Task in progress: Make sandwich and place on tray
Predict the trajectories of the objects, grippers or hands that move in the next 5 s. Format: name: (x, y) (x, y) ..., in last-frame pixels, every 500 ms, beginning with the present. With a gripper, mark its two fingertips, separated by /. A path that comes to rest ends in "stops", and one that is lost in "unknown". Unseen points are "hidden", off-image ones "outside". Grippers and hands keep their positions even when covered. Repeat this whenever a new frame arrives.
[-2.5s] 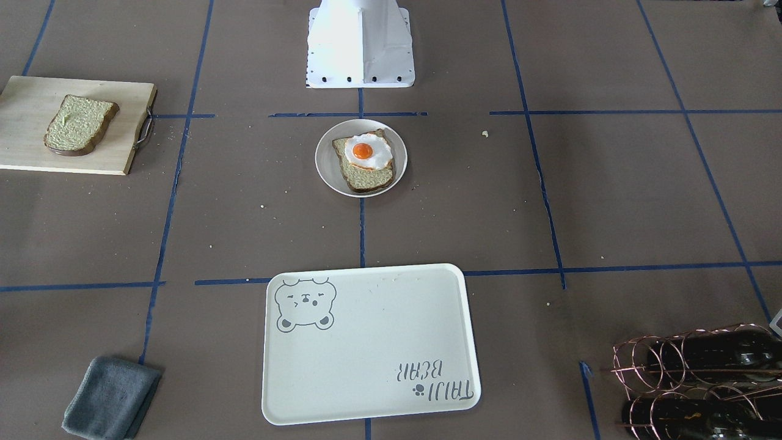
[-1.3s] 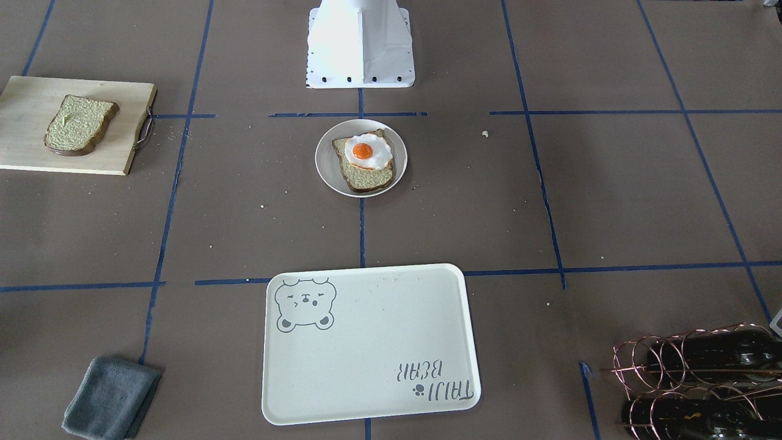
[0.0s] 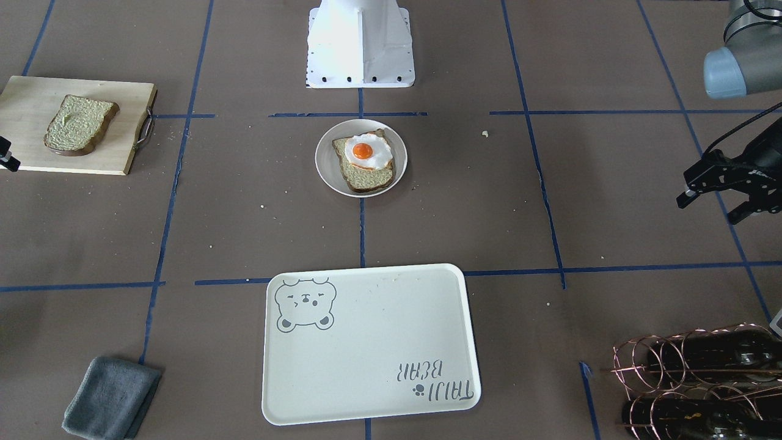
plain bread slice: (81, 125) (81, 125) (81, 125) (81, 125) (81, 125) (80, 125) (80, 126) (83, 125) (106, 128) (162, 136) (269, 147)
robot's left gripper: (728, 220)/(681, 205) (708, 214)/(662, 199) stops
robot's right gripper: (17, 169)/outside (47, 128)/(9, 131) (64, 116)/(26, 117) (73, 113)/(37, 114) (74, 115)/(42, 116) (71, 121)/(50, 122) (69, 122)/(60, 122) (74, 117)/(68, 118) (82, 114)/(78, 115) (139, 134)/(135, 135) (254, 144)/(249, 146)

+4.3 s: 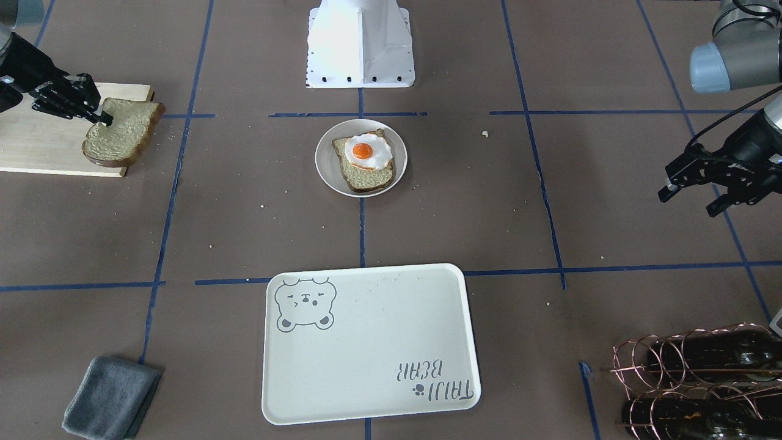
plain bread slice: (122, 132) (229, 143) (317, 151) (358, 151) stops
robot's left gripper: (707, 213)/(662, 199) (708, 212)/(663, 199) (707, 212)/(663, 199) (707, 212)/(663, 199) (707, 213)/(663, 200) (697, 214)/(653, 202) (600, 200)/(558, 192) (482, 163)/(448, 159) (425, 156)/(403, 155) (411, 155)/(395, 154) (408, 153)/(394, 152)
robot's right gripper: (109, 124)/(105, 125) (207, 145)/(203, 147) (315, 140)/(311, 142) (343, 144)/(338, 146) (347, 142)/(341, 143) (351, 146)/(316, 154) (284, 173)/(239, 176) (184, 191)/(132, 197) (107, 196)/(52, 206) (89, 194)/(34, 204) (86, 193)/(32, 203)

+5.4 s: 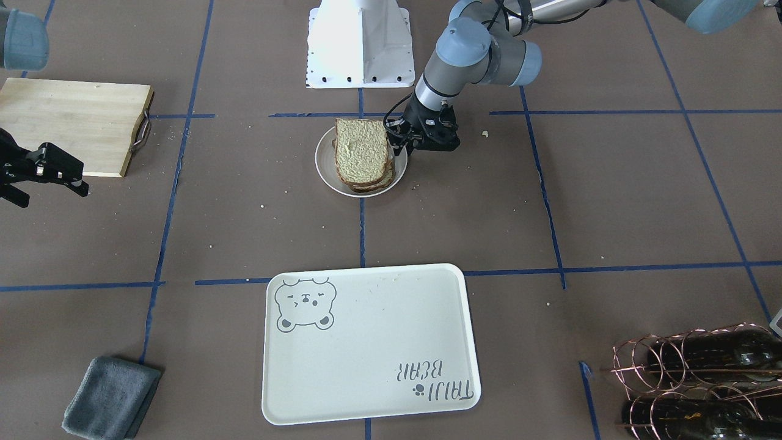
plain bread slice: (363, 152) (361, 152) (356, 152) (361, 180) (375, 238) (384, 286) (376, 311) (367, 335) stops
round white plate: (360, 158) (359, 159) (355, 159) (361, 186) (375, 242) (384, 289) (377, 312) (369, 336) stops
sandwich base bread slice: (364, 161) (362, 161) (359, 162) (364, 189) (379, 244) (388, 290) (379, 312) (371, 335) stops
robot's left gripper: (404, 154)/(394, 153) (400, 154)/(395, 153) (396, 150)/(394, 150) (410, 166)/(408, 166) (422, 229)/(421, 229) (415, 278)/(414, 279) (399, 296)/(398, 298) (397, 292)/(393, 296) (439, 252)/(412, 270) (506, 222)/(470, 230) (621, 214)/(570, 214)
robot's right gripper: (85, 192)/(31, 202) (84, 192)/(30, 202) (78, 192)/(23, 202) (31, 199)/outside outside outside outside outside outside outside outside

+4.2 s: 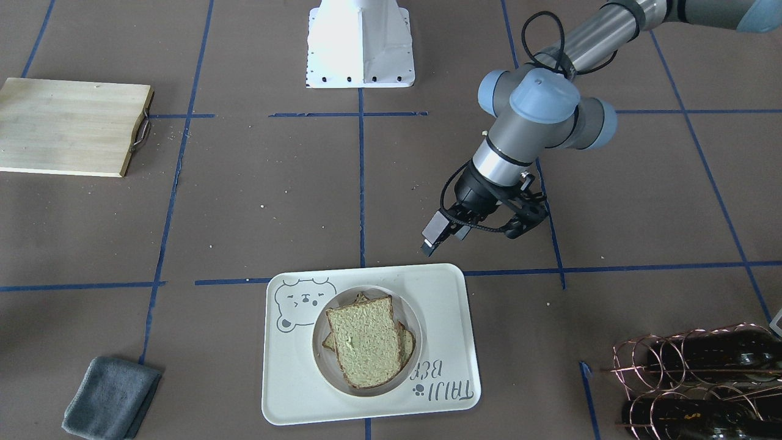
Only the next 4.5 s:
robot's left gripper: (456, 239)/(426, 253) (539, 218)/(497, 224) (669, 212)/(614, 210) outside/(764, 193) outside outside outside stops

